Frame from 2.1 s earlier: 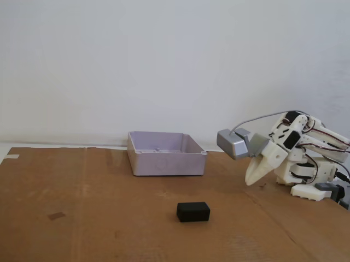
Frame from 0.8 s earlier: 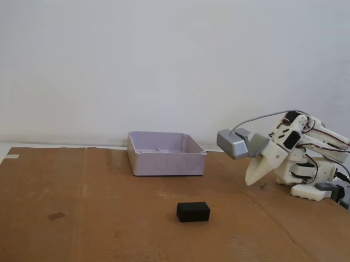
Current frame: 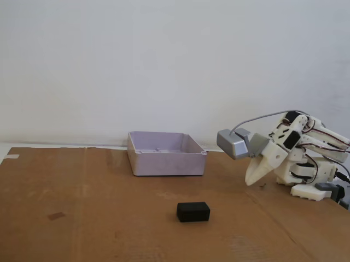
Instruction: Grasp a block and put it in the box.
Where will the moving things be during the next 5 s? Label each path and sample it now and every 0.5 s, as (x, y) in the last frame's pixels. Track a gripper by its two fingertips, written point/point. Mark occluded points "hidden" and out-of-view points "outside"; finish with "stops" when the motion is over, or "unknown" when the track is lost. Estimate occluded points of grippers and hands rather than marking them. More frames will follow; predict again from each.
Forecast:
gripper: (247, 183)/(247, 183) (247, 183)/(247, 183) (243, 184)/(243, 184) (235, 170)/(235, 170) (230, 166)/(230, 166) (228, 170)/(228, 170) (222, 171)/(222, 171) (208, 171)/(208, 171) (204, 184)/(204, 184) (200, 186)/(200, 186) (190, 192)/(190, 192)

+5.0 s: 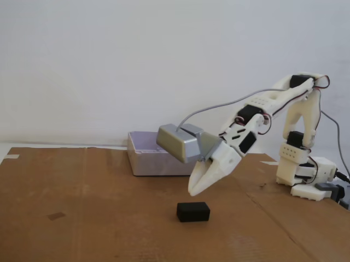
gripper: (190, 192)/(190, 192) (191, 194)/(191, 194) (189, 189)/(189, 189) (194, 191)/(194, 191) (194, 194)/(181, 183) (202, 198)/(182, 182) (205, 201)/(185, 185) (205, 203)/(185, 188) (203, 213)/(182, 200) (203, 221)/(181, 210) (201, 225)/(179, 213)

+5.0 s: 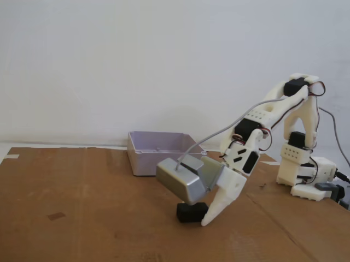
black block: (193, 212) (193, 212) (192, 212) (192, 211) (190, 205) (184, 191) (179, 177) (173, 161) (166, 142) (161, 126) (164, 123)
gripper: (201, 225)/(179, 213) (197, 224)/(176, 212) (197, 224)/(175, 212) (192, 221)/(182, 215) (192, 221)/(182, 215) (191, 217)/(181, 210) (181, 190)/(172, 181) (167, 162)/(159, 151) (156, 143)/(150, 132) (155, 127)/(150, 118) (160, 120)/(156, 111)

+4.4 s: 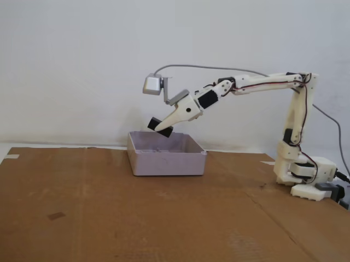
black block: (160, 127) (163, 124) (166, 120) (165, 130) (170, 139) (170, 145) (170, 149) (170, 153) (169, 155) stops
gripper: (155, 129)/(149, 119) (159, 122)/(155, 112) (160, 121)/(156, 111) (159, 131)/(154, 122) (163, 140)/(158, 132) (164, 148)/(158, 140) (163, 153)/(157, 145) (163, 156)/(157, 148) (162, 154)/(155, 146) (161, 154)/(154, 144) (161, 154)/(154, 144)

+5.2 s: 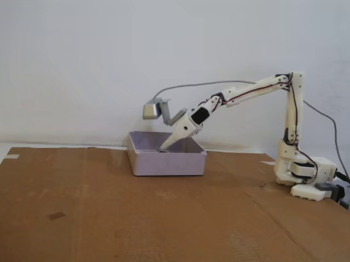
gripper: (160, 147)/(153, 136) (162, 129)/(155, 117) (165, 117)/(159, 104) (179, 105)/(176, 99) (202, 94)/(202, 94) (224, 85)/(224, 85) (234, 110)/(234, 110) (238, 117)/(238, 117) (237, 131)/(237, 131) (234, 149)/(234, 149) (234, 166)/(234, 166)

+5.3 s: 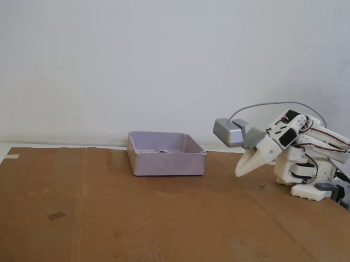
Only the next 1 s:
gripper: (235, 172)/(235, 172) (238, 176)/(238, 176) (246, 182)/(246, 182)

